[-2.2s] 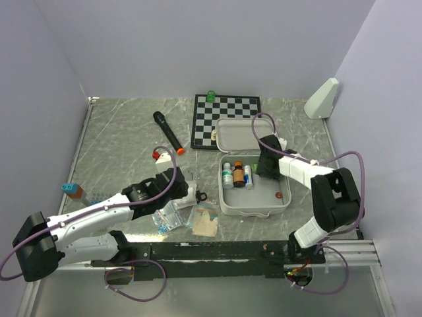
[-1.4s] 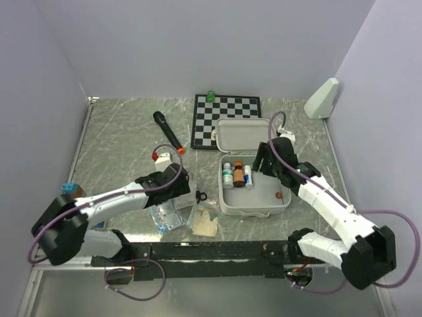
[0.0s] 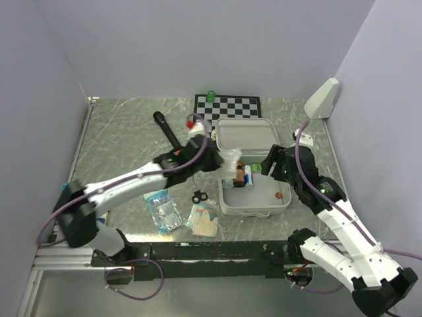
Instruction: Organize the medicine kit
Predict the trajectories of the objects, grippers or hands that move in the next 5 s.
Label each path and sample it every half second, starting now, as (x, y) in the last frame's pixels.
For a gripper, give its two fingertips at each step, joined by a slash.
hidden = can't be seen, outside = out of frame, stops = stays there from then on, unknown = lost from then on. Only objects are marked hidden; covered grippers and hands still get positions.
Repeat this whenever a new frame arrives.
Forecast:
white gauze packet: (228, 164) (258, 171) (269, 180) (269, 180) (269, 180) (267, 181) (266, 182) (267, 183) (268, 180) stops
robot's left gripper: (221, 160)/(221, 160) (257, 167)/(257, 167) (259, 173)/(268, 172) (226, 161)/(235, 160) (199, 178)/(208, 177) (199, 178)/(208, 177) (200, 179)/(208, 178) (199, 181)/(207, 181) stops
robot's right gripper: (263, 163)/(280, 167) (274, 169)/(292, 175) (274, 170)/(292, 176) (274, 179)/(279, 181) (277, 182)/(280, 183) (273, 172)/(283, 175) (261, 178)/(264, 178) (261, 185)/(262, 185) (265, 181)/(267, 181) (261, 170)/(272, 171) (270, 180)/(282, 182)

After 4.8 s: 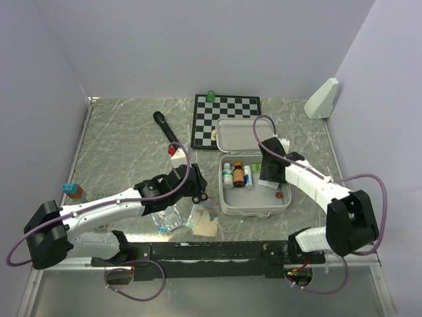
white gauze packet: (269, 178) (270, 179) (267, 169) (263, 170) (265, 175) (266, 173) (267, 177) stops
robot's right gripper: (267, 178)/(278, 179) (275, 181)/(277, 181) (274, 173)/(274, 173) (271, 176)/(271, 176) (273, 180)/(273, 180) (274, 175)/(280, 175) (269, 170)/(271, 170) (267, 174)/(268, 174) (255, 164)/(265, 166) (253, 164)/(259, 165) (254, 165)/(256, 166)

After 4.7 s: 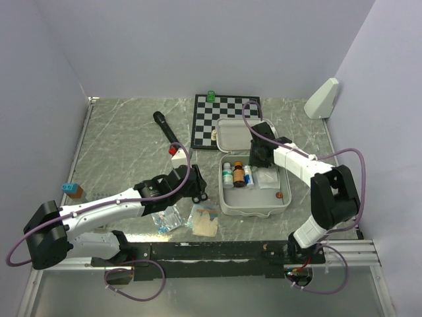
small green box: (254, 167) (254, 168) (254, 169) (255, 171) (255, 171) (255, 172) (256, 176) (256, 180) (255, 172) (255, 167) hidden
white and blue tube: (248, 177) (248, 177) (248, 177) (248, 177) (248, 177) (248, 177) (248, 181) (248, 184) stops
robot's right gripper: (253, 164)/(258, 165) (255, 168)/(257, 168) (254, 175)/(262, 176) (248, 161)/(256, 161) (251, 166)/(258, 166) (256, 166)/(257, 166) (260, 175)/(260, 175) (259, 179)/(259, 179) (257, 165)/(257, 165) (256, 162)/(263, 162) (247, 181)/(255, 181)

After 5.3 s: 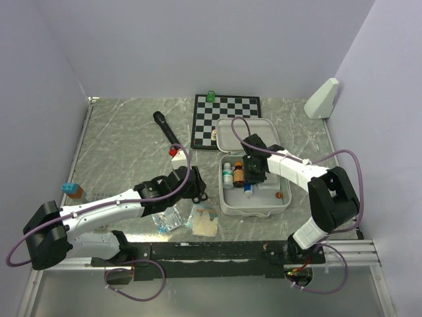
white and blue tube: (248, 186) (249, 181) (248, 178) (250, 173) (250, 174) (250, 176) stops
robot's right gripper: (247, 183)/(252, 183) (249, 177)/(252, 177) (249, 173)/(250, 173) (252, 166)/(252, 166) (251, 165)/(251, 165) (249, 169)/(256, 169) (257, 171)/(257, 171) (254, 182)/(254, 182) (259, 167)/(267, 168) (258, 164)/(267, 166) (259, 167)/(263, 168)

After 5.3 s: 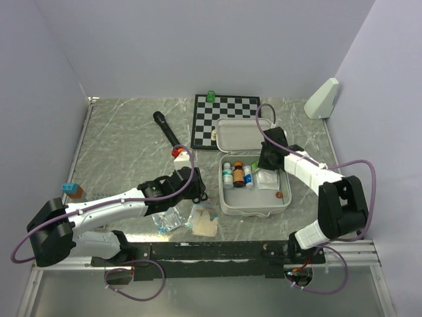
robot's left gripper: (196, 187)/(204, 187) (196, 187)/(204, 187) (198, 188)/(206, 188) (200, 187)/(208, 187) (200, 187)/(208, 187) (187, 180)/(200, 178) (183, 188)/(196, 184) (190, 193)/(202, 191) (197, 193)/(200, 193) (197, 195)/(201, 195) (186, 196)/(202, 194)
robot's right gripper: (261, 165)/(264, 166) (265, 164)/(267, 164) (263, 168)/(265, 168) (260, 167)/(261, 167) (256, 163)/(265, 163) (254, 170)/(261, 170) (248, 174)/(255, 174) (248, 179)/(254, 178) stops

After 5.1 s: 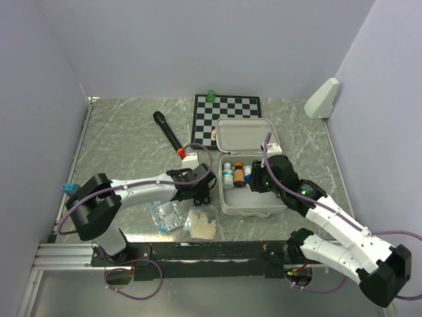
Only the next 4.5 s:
robot's left gripper: (189, 192)/(203, 190) (191, 186)/(201, 185) (194, 181)/(201, 181) (196, 180)/(197, 180) (193, 180)/(193, 180) (192, 186)/(206, 186) (200, 191)/(208, 192) (203, 190)/(205, 191) (200, 187)/(200, 187) (197, 190)/(200, 190)

